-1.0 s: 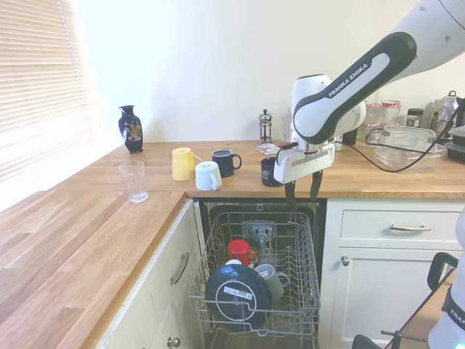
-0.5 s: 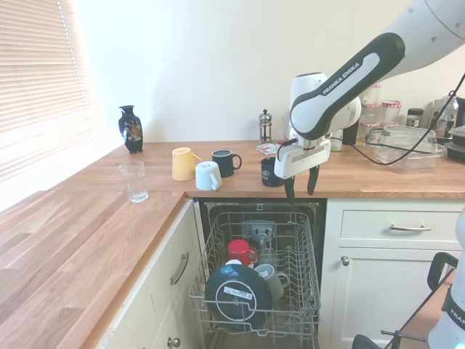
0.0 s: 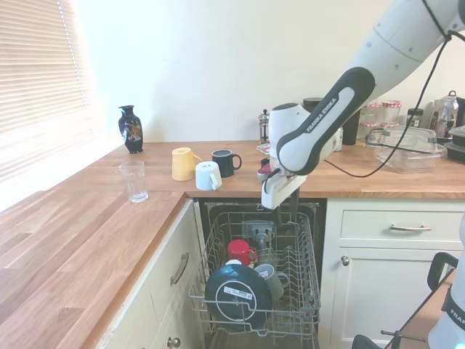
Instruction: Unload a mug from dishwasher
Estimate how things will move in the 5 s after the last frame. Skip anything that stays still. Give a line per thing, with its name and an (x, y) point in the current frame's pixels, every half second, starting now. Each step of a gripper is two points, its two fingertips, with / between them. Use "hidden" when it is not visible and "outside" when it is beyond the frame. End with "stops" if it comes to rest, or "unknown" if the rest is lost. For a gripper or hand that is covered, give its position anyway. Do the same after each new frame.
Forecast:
red mug: (240, 252) (240, 252) (240, 252) (240, 252) (240, 252) (240, 254) (240, 254) (239, 254) (239, 254) (238, 249) (238, 241)
gripper: (292, 214)/(279, 227) (276, 234)/(265, 251) (268, 239)/(258, 255) (260, 245)/(251, 261) (254, 250)/(245, 265) (251, 257)/(243, 272) (251, 260)/(243, 275) (250, 263)/(246, 272) (251, 265)/(249, 269) (250, 264)/(249, 266) (252, 250)/(251, 252)

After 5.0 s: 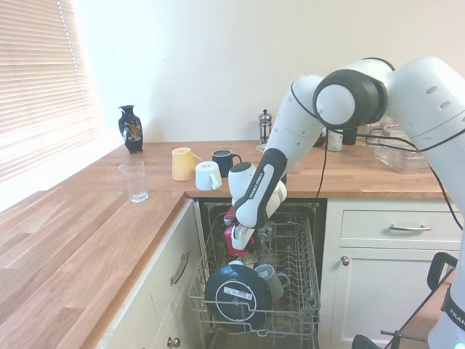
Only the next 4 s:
red mug: (238, 241) (240, 222) (241, 196) (246, 179) (252, 173) (252, 174) (251, 176) stops
gripper: (252, 250)/(251, 252) (256, 235)/(255, 237) (255, 209)/(254, 211) (260, 193)/(258, 194) (265, 186)/(263, 188) (263, 187)/(262, 188) (261, 188)/(260, 189) stops

